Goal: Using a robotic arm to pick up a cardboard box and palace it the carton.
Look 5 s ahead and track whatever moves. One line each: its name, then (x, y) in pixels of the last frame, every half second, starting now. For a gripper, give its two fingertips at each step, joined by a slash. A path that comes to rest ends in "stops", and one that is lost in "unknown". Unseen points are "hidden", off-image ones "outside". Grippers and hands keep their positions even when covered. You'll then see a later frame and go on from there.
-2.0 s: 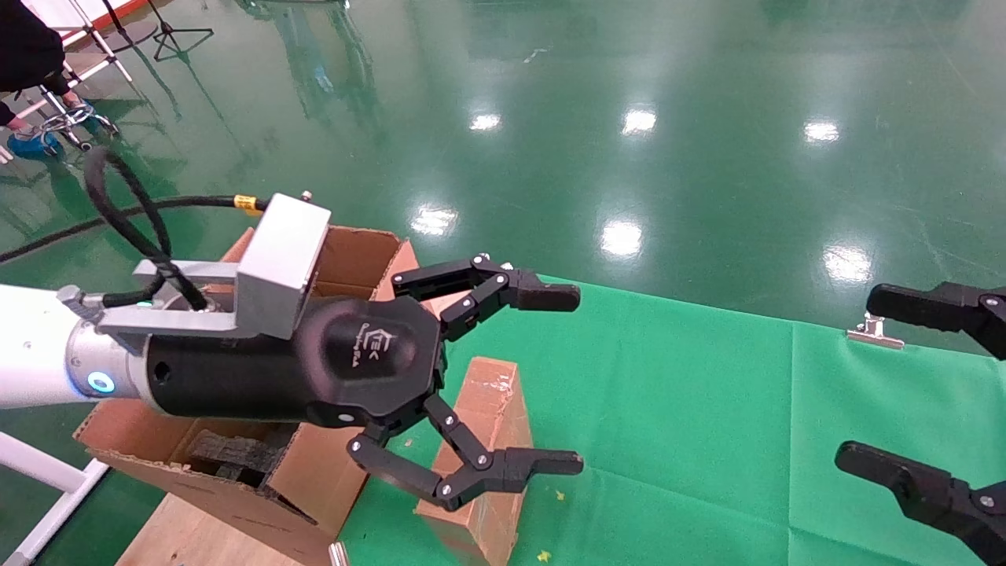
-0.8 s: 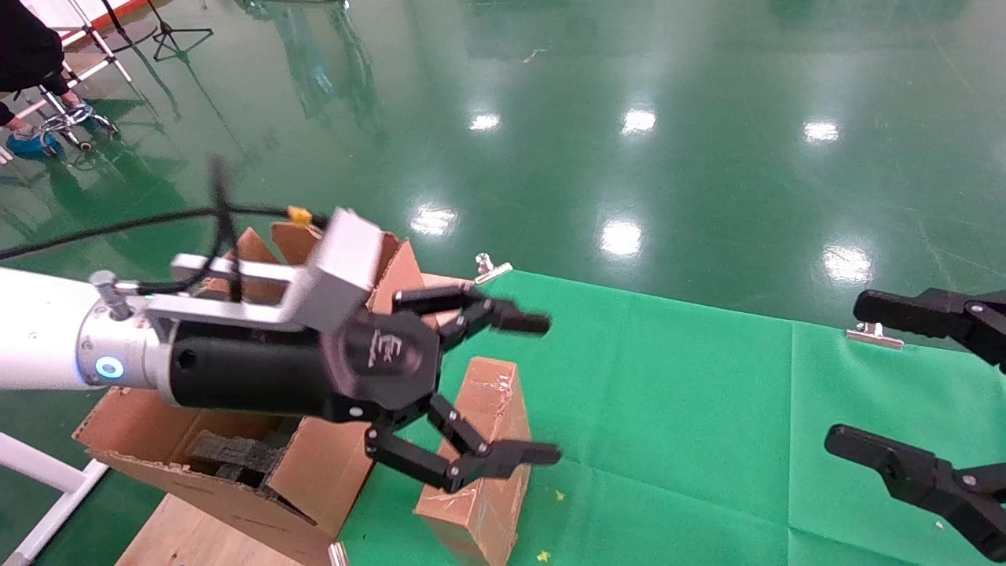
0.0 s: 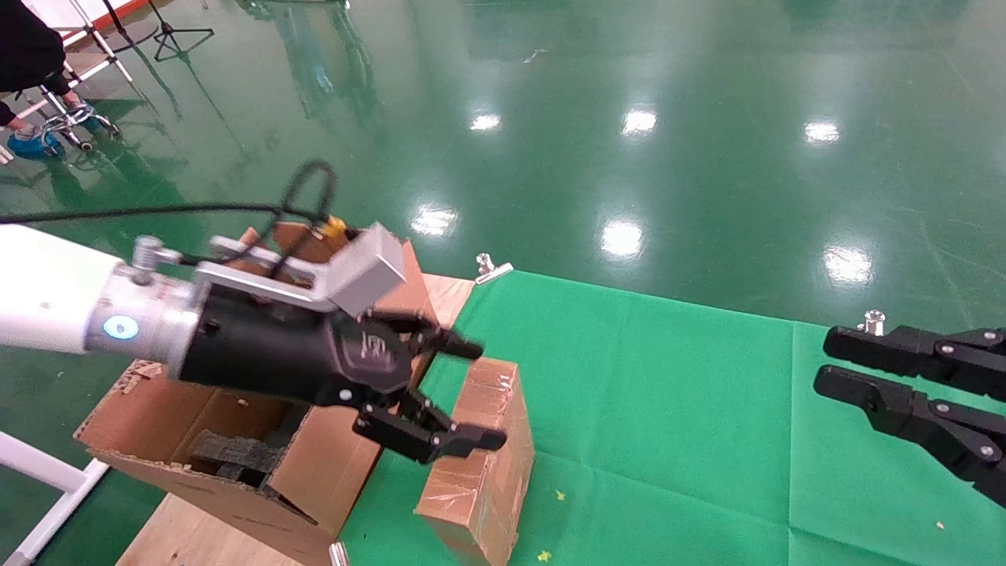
small taped cardboard box: (478, 461) (478, 461) (478, 461) (478, 461) (478, 461) (476, 461) (484, 467) (415, 245) (284, 173) (191, 238) (172, 299)
robot's left gripper: (506, 436)/(494, 359) (513, 427)/(481, 372) (508, 454)/(467, 402) (508, 483)/(464, 431) (508, 486)/(465, 436) (503, 481)/(470, 443) (496, 451)/(482, 436) (439, 251)/(431, 246) (263, 150)/(255, 146) (180, 233)/(174, 230) (157, 285)/(150, 282)
robot's right gripper: (987, 431)/(998, 381) (986, 409)/(989, 398) (986, 407)/(988, 400) (987, 407)/(988, 400) (987, 411)/(990, 396) (990, 438)/(1003, 375) outside outside stops

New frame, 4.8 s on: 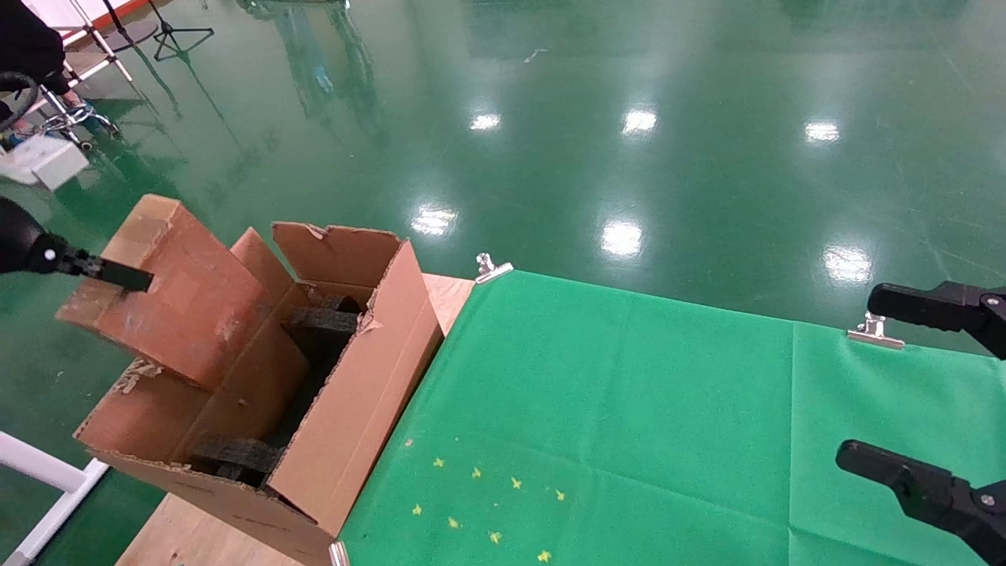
small taped cardboard box: (167, 292) (180, 308) (193, 324) (195, 351) (209, 363) (222, 376) (231, 388) (234, 390) (250, 392) (274, 401) (280, 407)
robot's left gripper: (162, 273)/(155, 270) (158, 292)/(152, 289) (174, 313)/(168, 310) (172, 338)/(166, 335) (186, 356)/(181, 353) (208, 376)/(203, 374) (226, 395)/(221, 393) (233, 400)/(227, 398) (232, 392)/(216, 386) (245, 348)/(211, 337) (276, 233)/(232, 236)

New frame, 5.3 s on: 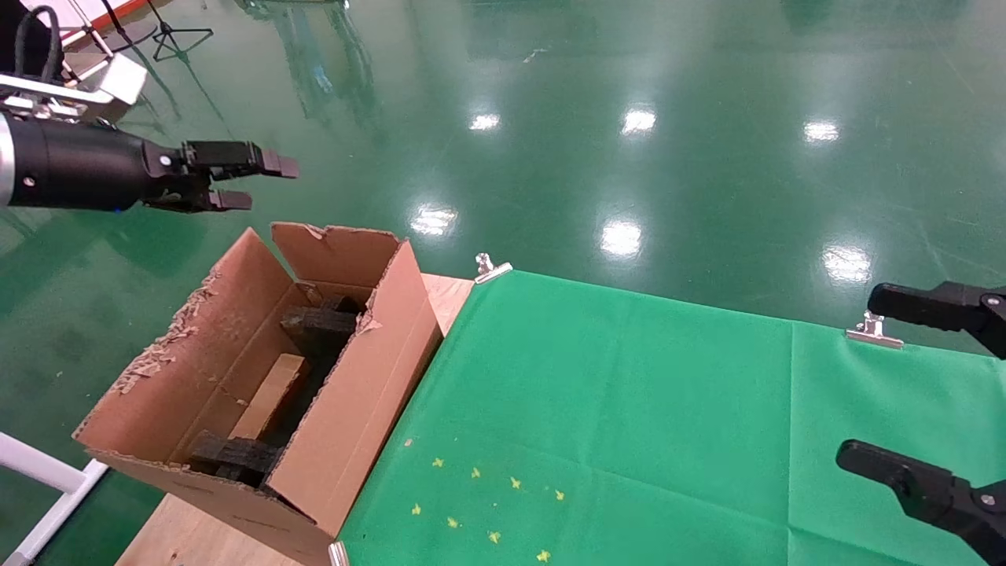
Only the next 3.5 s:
robot's left gripper: (288, 184)/(249, 200) (340, 187)/(305, 195) (432, 217)/(402, 203) (503, 267)/(481, 223) (555, 359)/(545, 266) (575, 469)/(578, 322) (574, 458)/(575, 316) (573, 451)/(574, 312)

